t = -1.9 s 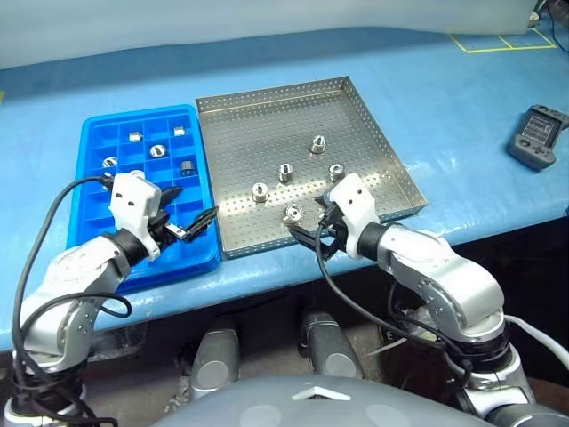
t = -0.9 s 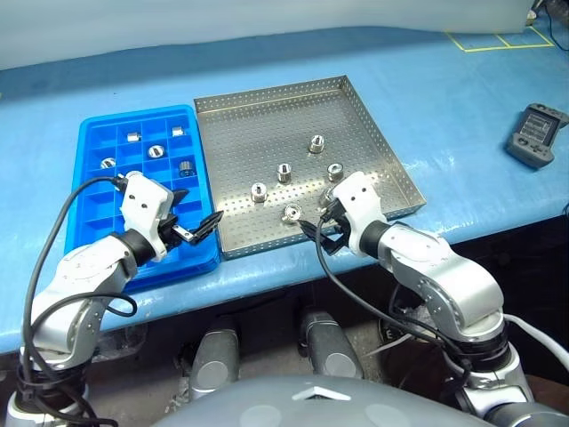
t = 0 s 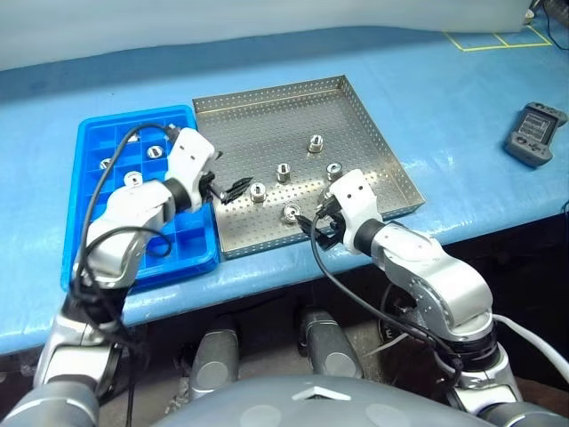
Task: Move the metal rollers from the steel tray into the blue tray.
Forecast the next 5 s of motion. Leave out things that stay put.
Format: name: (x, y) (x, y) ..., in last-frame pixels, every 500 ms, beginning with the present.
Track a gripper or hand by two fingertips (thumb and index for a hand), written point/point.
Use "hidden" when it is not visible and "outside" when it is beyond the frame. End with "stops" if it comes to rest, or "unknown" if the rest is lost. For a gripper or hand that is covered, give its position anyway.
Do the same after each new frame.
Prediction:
metal roller: (258, 192) (256, 192) (246, 185) (176, 160) (103, 179) hidden (101, 206) (88, 213) (94, 210) (108, 201) (117, 195)
metal roller: (292, 213) (288, 213) (288, 213) (291, 214) hidden hidden (292, 213) (283, 212) (226, 187) (161, 173) (142, 214)
metal roller: (284, 173) (280, 173) (280, 173) (282, 173) hidden (293, 173) (284, 173) (274, 172) (279, 172) (290, 173) (298, 173)
metal roller: (327, 197) (324, 196) (323, 196) hidden (338, 199) (337, 199) (327, 195) (318, 194) (324, 195) (334, 198) (341, 200)
metal roller: (334, 172) (331, 171) (331, 170) (336, 172) (345, 174) (344, 174) (334, 172) (323, 169) (329, 171) (340, 173) (349, 175)
metal roller: (316, 143) (312, 142) (311, 142) (317, 144) (327, 147) (326, 146) (316, 144) (303, 142) (310, 143) (322, 145) (331, 148)
left gripper: (221, 153)/(252, 178) (247, 179)/(270, 199) (242, 180)/(259, 190) (171, 155)/(193, 155) (96, 174)/(122, 171) (107, 171)/(149, 171) (237, 157)/(276, 180) (272, 195)/(297, 220) (217, 177)/(240, 188) (152, 171)/(172, 171) (132, 210)/(155, 208)
right gripper: (295, 215)/(324, 191) (291, 214)/(319, 191) (280, 211)/(310, 188) (250, 205)/(282, 180) (227, 212)/(257, 180) (232, 215)/(262, 183) (282, 223)/(312, 196) (283, 232)/(315, 207) (265, 225)/(296, 198) (243, 220)/(272, 189) (230, 229)/(257, 194)

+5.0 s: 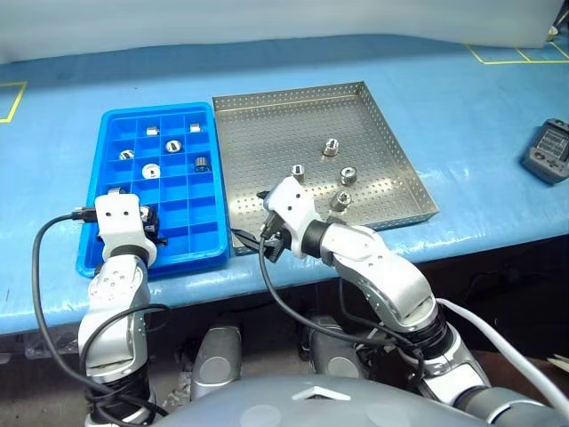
metal roller: (117, 195) (116, 196) (107, 203) (92, 212) (87, 216) stops
metal roller: (142, 214) hidden (132, 226) (120, 235) (116, 238) (118, 236) (118, 236) (118, 236) (118, 236) (118, 236) (115, 238)
metal roller: (298, 173) (296, 173) (289, 173) (281, 173) (280, 172) (301, 149) (334, 144) (306, 191) (295, 210) (294, 211) (290, 210)
metal roller: (341, 200) (340, 200) hidden (316, 194) hidden hidden hidden hidden hidden hidden (315, 193)
metal roller: (349, 175) (347, 175) (340, 173) (326, 172) (321, 171) (323, 169) (324, 169) hidden (324, 169) stops
metal roller: (331, 148) (330, 147) (321, 145) hidden hidden hidden (305, 142) stops
left gripper: (132, 210)/(155, 208) (144, 176)/(189, 177) (236, 149)/(276, 157) (256, 157)/(287, 171) (264, 160)/(291, 175) (264, 161)/(290, 175) (265, 163)/(292, 178) (265, 163)/(291, 179) (268, 170)/(292, 186) (275, 185)/(297, 204) (287, 195)/(299, 214)
right gripper: (230, 229)/(257, 194) (237, 230)/(265, 197) (268, 210)/(302, 187) (274, 210)/(309, 189) (272, 212)/(307, 191) (268, 213)/(303, 192) (268, 213)/(303, 192) (268, 213)/(303, 192) (267, 214)/(302, 193) (265, 218)/(298, 194) (262, 230)/(293, 204)
hand on the right: outside outside (347, 158)/(338, 140) (307, 170)/(291, 157) (291, 174)/(273, 165) (300, 163)/(289, 142) (333, 157)/(325, 136) (322, 185)/(309, 167) (361, 189)/(356, 172) outside outside

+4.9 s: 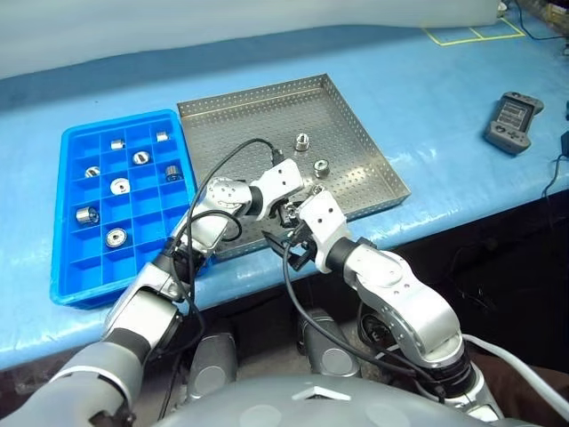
metal roller: (87, 215) (80, 221) (92, 212) (111, 200) (121, 194) (109, 201) (82, 220) (66, 231) (64, 233) (64, 232) (58, 238)
metal roller: (116, 238) (110, 242) (121, 234) (137, 224) (146, 219) (135, 225) (111, 242) (97, 252) (96, 254) (96, 254) (91, 259)
metal roller: (292, 211) (285, 206) (191, 160) hidden hidden (98, 267) (83, 282) (70, 295) (69, 297) (69, 296) (64, 303)
metal roller: (317, 193) (311, 192) (324, 195) (337, 199) (344, 201) (335, 197) (313, 192) (309, 184) (280, 170) (252, 157) (245, 158)
metal roller: (321, 168) (316, 167) (327, 170) (343, 174) (352, 176) (341, 172) (317, 167) (303, 164) (301, 164) (301, 164) (296, 164)
metal roller: (302, 141) (296, 141) (308, 142) (325, 146) (334, 147) (323, 144) (297, 140) (282, 139) (281, 139) (281, 139) (275, 138)
left gripper: (288, 195)/(300, 215) (282, 197)/(294, 211) (185, 155)/(205, 151) (121, 213)/(140, 210) (103, 208)/(138, 206) (190, 174)/(231, 184) (276, 177)/(304, 198) (287, 184)/(308, 206) (286, 181)/(308, 202) (288, 169)/(310, 189) (290, 149)/(316, 162)
right gripper: (261, 230)/(293, 204) (263, 230)/(295, 204) (245, 221)/(276, 192) (230, 230)/(258, 197) (227, 234)/(255, 201) (261, 226)/(293, 201) (286, 224)/(321, 204) (287, 223)/(322, 203) (285, 223)/(320, 202) (283, 222)/(318, 202) (280, 222)/(316, 202)
hand on the right: outside outside outside outside outside (452, 216)/(447, 209) (360, 198)/(345, 182) (314, 195)/(298, 175) (355, 185)/(345, 172) (399, 175)/(397, 167) outside

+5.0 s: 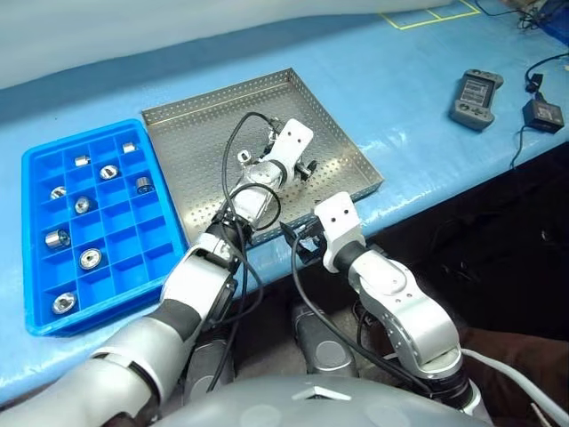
metal roller: (58, 238) (45, 251) (58, 240) (91, 213) (103, 204) (101, 205) (101, 205) (101, 205) (100, 206) (116, 197) (132, 189)
metal roller: (91, 259) (80, 270) (91, 260) (119, 236) (130, 227) (129, 228) (129, 228) (129, 228) (129, 229) (143, 221) (157, 214)
metal roller: (64, 303) (55, 316) (65, 304) (91, 274) (101, 264) (100, 264) (100, 264) (99, 265) (99, 265) hidden hidden
metal roller: (245, 158) (233, 160) (244, 159) (274, 158) (286, 158) (284, 159) (284, 159) (284, 159) (279, 150) (256, 174) (232, 198)
metal roller: (296, 164) (288, 166) (228, 165) (169, 173) hidden (163, 196) (163, 196) (163, 196) (163, 196) (177, 191) (191, 185)
metal roller: (275, 138) (261, 139) (273, 140) (305, 142) (317, 143) hidden (317, 142) (317, 142) (317, 142) (330, 145) (343, 148)
left gripper: (290, 149)/(316, 162) (282, 157)/(302, 164) (222, 157)/(241, 157) (161, 166)/(182, 161) (146, 173)/(180, 172) (175, 168)/(217, 172) (216, 176)/(255, 191) (232, 186)/(270, 207) (223, 190)/(262, 209) (203, 204)/(244, 219) (183, 217)/(227, 230)
right gripper: (280, 222)/(316, 202) (281, 221)/(316, 201) (268, 220)/(302, 197) (254, 220)/(286, 194) (252, 218)/(285, 192) (263, 180)/(300, 165) (267, 160)/(306, 153) (270, 160)/(300, 156) (269, 148)/(289, 146) (238, 174)/(262, 163) (207, 201)/(234, 179)

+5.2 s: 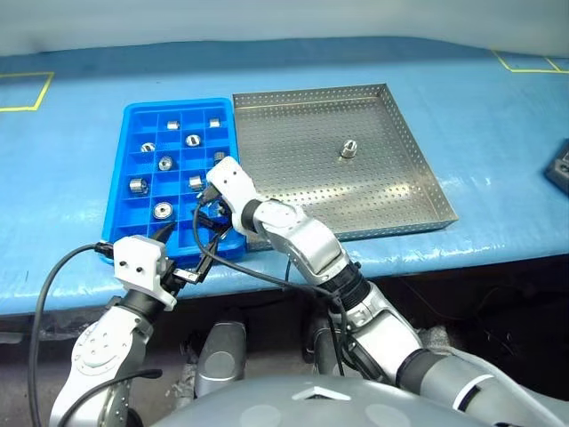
metal roller: (139, 186) (124, 194) (117, 197) (115, 199) (115, 199) (114, 200) (125, 192) (129, 190) (134, 188) (129, 190) (118, 196)
metal roller: (163, 211) (149, 218) (144, 222) (142, 223) (141, 223) (140, 223) (151, 217) (155, 215) (159, 213) (155, 215) (145, 220)
metal roller: hidden (121, 254) (113, 257) (111, 258) (110, 259) (109, 260) hidden hidden hidden hidden (114, 257)
metal roller: (223, 207) (210, 208) (204, 208) (202, 209) (202, 210) (201, 210) (211, 206) (214, 205) (218, 204) (215, 206) (205, 211)
metal roller: (196, 183) (182, 188) (177, 189) (175, 190) (174, 190) (173, 191) (184, 186) (188, 185) (192, 184) (188, 185) (178, 189)
metal roller: (349, 149) (337, 147) hidden hidden hidden (307, 141) (202, 152) (198, 187) (194, 222) (187, 239) (179, 242)
left gripper: (175, 222)/(220, 234) (192, 213)/(234, 228) (226, 206)/(265, 225) (231, 207)/(270, 226) (234, 207)/(272, 226) (229, 205)/(269, 222) (161, 221)/(208, 230) (159, 219)/(207, 228) (156, 217)/(205, 227) (163, 207)/(209, 218) (177, 208)/(219, 222)
right gripper: (195, 212)/(223, 186) (257, 153)/(298, 145) (304, 120)/(344, 121) (319, 131)/(350, 133) (325, 145)/(345, 145) (299, 141)/(318, 139) (195, 161)/(212, 144) (197, 184)/(220, 162) (199, 207)/(228, 180) (232, 213)/(261, 186) (256, 215)/(287, 191)
hand on the right: outside outside outside outside outside outside outside outside (539, 175)/(530, 158) (376, 118)/(362, 104) (208, 208)/(190, 203)

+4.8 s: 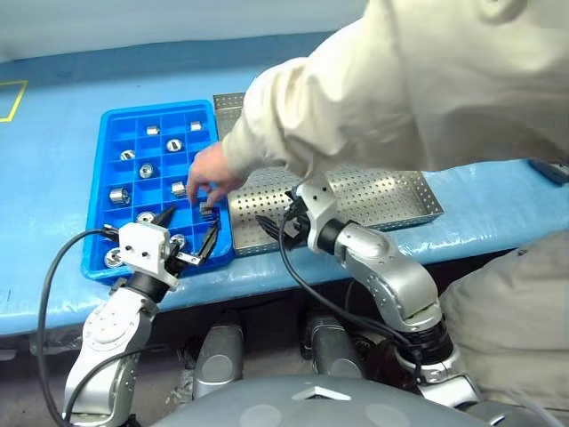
metal roller: (207, 209) (201, 213) hidden hidden hidden (281, 174) (279, 174) (277, 168) (236, 163) (202, 185) (200, 199)
left gripper: (175, 206)/(218, 221) (180, 211)/(221, 225) (182, 212)/(222, 227) (183, 213)/(224, 228) (187, 211)/(227, 226) (192, 206)/(232, 222) (201, 207)/(242, 222) (199, 208)/(241, 222) (165, 218)/(210, 226) (151, 221)/(197, 228) (172, 207)/(215, 218)
right gripper: (255, 215)/(286, 191) (257, 215)/(288, 191) (257, 215)/(288, 191) (256, 214)/(288, 191) (259, 197)/(293, 179) (263, 168)/(300, 158) (262, 169)/(299, 161) (264, 168)/(291, 162) (227, 165)/(246, 156) (208, 187)/(228, 173) (238, 191)/(265, 176)
hand on the right: (209, 204)/(191, 201) (205, 215)/(189, 206) (215, 195)/(203, 181) (225, 174)/(217, 157) outside outside outside (532, 352)/(537, 347) (528, 357)/(535, 351) (479, 320)/(484, 314) (360, 216)/(361, 207)

